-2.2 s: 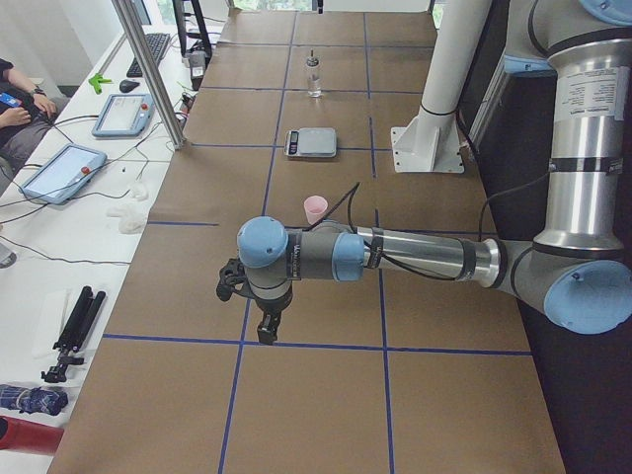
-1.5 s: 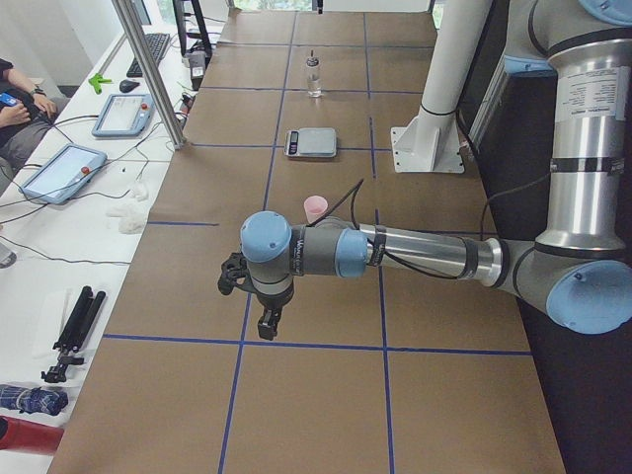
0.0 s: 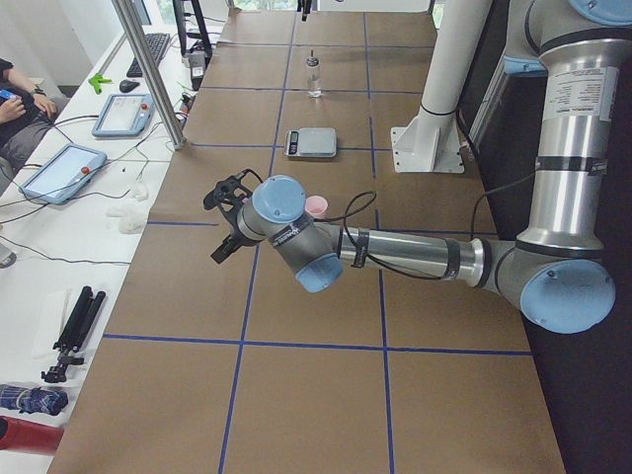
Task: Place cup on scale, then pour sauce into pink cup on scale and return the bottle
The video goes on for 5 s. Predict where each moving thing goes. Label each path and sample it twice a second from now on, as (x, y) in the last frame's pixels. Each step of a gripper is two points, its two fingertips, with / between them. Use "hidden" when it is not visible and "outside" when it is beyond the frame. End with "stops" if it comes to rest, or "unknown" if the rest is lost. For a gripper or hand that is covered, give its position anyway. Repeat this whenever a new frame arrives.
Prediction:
pink cup: (315, 210) (315, 210) (315, 210) (315, 210) (315, 210) (315, 208) (314, 181) (313, 154) (312, 133) stops
robot's left gripper: (220, 255)/(246, 231) (267, 227)/(282, 201) (306, 222)/(310, 200) (314, 220)/(314, 208) (314, 220)/(314, 208) (318, 221)/(318, 212) (319, 210)/(319, 210) (313, 159)/(313, 158) (312, 127)/(312, 126) stops

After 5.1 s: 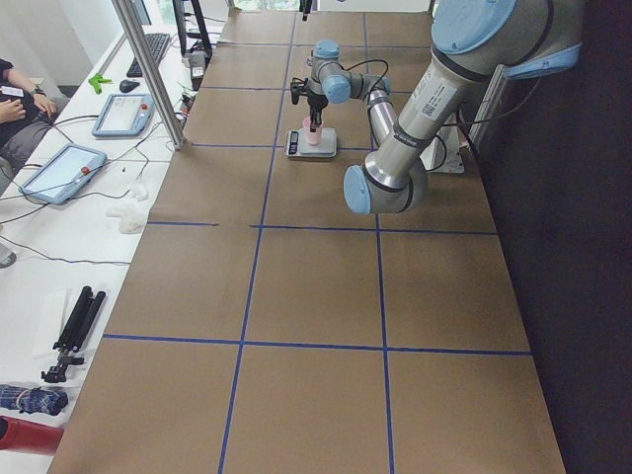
robot's left gripper: (313, 132)/(313, 131) (314, 134)/(313, 123) (307, 139)/(312, 122) (259, 182)/(276, 167) (223, 270)/(246, 247) (238, 305)/(260, 277) (240, 305)/(261, 277) (244, 308)/(265, 279) stops
robot's right gripper: (304, 22)/(301, 14) (303, 22)/(300, 14) (301, 18)/(299, 10) (305, 20)/(305, 16) (314, 46)/(316, 41) (324, 66)/(325, 58) (323, 73)/(325, 62) (317, 77)/(319, 66) (315, 77)/(316, 66) (314, 79)/(315, 68) (312, 82)/(314, 71)

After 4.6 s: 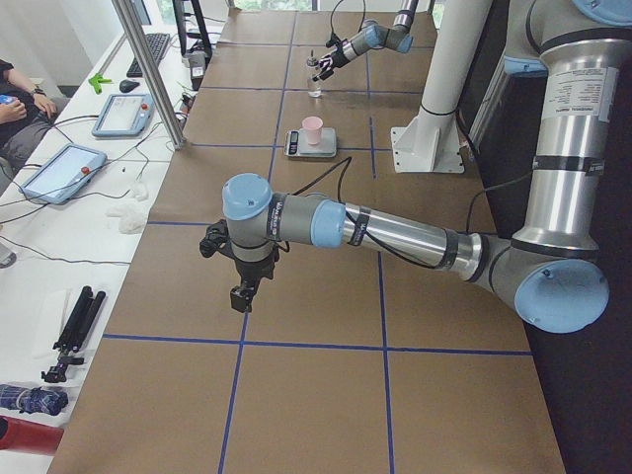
clear glass sauce bottle: (313, 77) (313, 77) (313, 77) (312, 74) (309, 71) (304, 72) (300, 72) (299, 77) (301, 84) stops
robot's left gripper: (248, 309)/(268, 280) (248, 309)/(268, 279) (248, 309)/(268, 279) (248, 309)/(268, 279) (255, 316)/(274, 286) (275, 343)/(289, 308) stops
robot's right gripper: (313, 80)/(315, 70) (312, 82)/(314, 71) (311, 81)/(312, 70) (307, 77)/(309, 69) (305, 73)/(305, 64) (300, 71)/(298, 60) (295, 77)/(293, 64) (298, 90)/(296, 74) (301, 100)/(298, 84) (298, 96)/(295, 82) (296, 91)/(294, 78)

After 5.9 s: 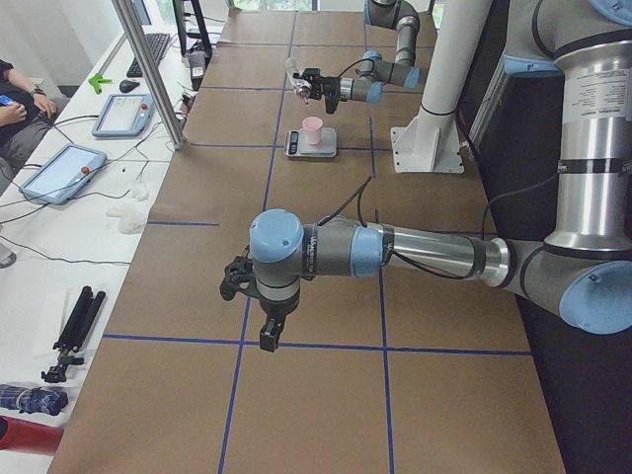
clear glass sauce bottle: (297, 80) (297, 80) (297, 80) (297, 79) (298, 80) (300, 86) (302, 90) (304, 88) (307, 85) (309, 83) (311, 80)
robot's right gripper: (295, 88)/(293, 77) (295, 88)/(293, 76) (295, 88)/(293, 76) (295, 88)/(293, 76) (295, 89)/(293, 76) (297, 96)/(294, 81) (299, 99)/(296, 83) (300, 91)/(298, 77) (301, 88)/(302, 78) (306, 80)/(307, 72) (308, 78)/(309, 69)

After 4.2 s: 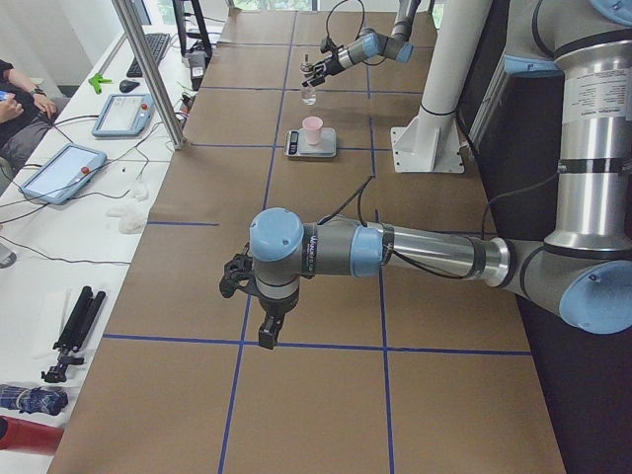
robot's right gripper: (303, 86)/(304, 78) (307, 77)/(309, 69) (308, 78)/(309, 70) (308, 79)/(310, 71) (308, 80)/(310, 71) (308, 80)/(310, 72) (310, 82)/(312, 69) (310, 83)/(312, 71) (319, 90)/(320, 77) (327, 80)/(328, 68) (334, 67)/(333, 56)

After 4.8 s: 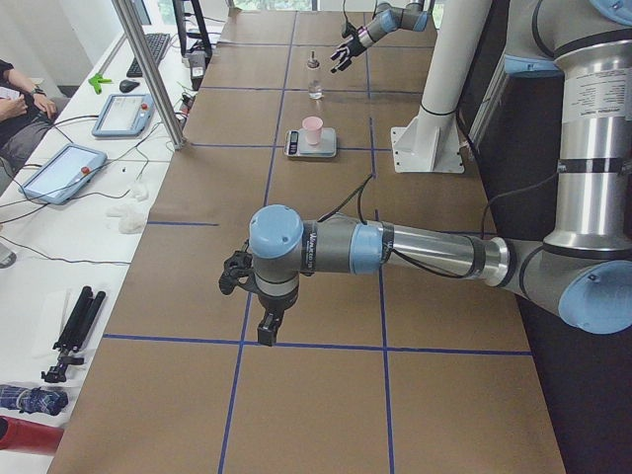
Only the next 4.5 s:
robot's left gripper: (272, 339)/(286, 304) (272, 339)/(286, 304) (271, 338)/(286, 303) (271, 337)/(286, 302) (273, 339)/(288, 304) (273, 341)/(288, 305) (275, 345)/(289, 310) (278, 357)/(291, 320) stops
robot's right gripper: (331, 72)/(331, 61) (330, 61)/(328, 49) (317, 35)/(313, 24) (306, 7)/outside (312, 2)/outside (316, 4)/outside stops

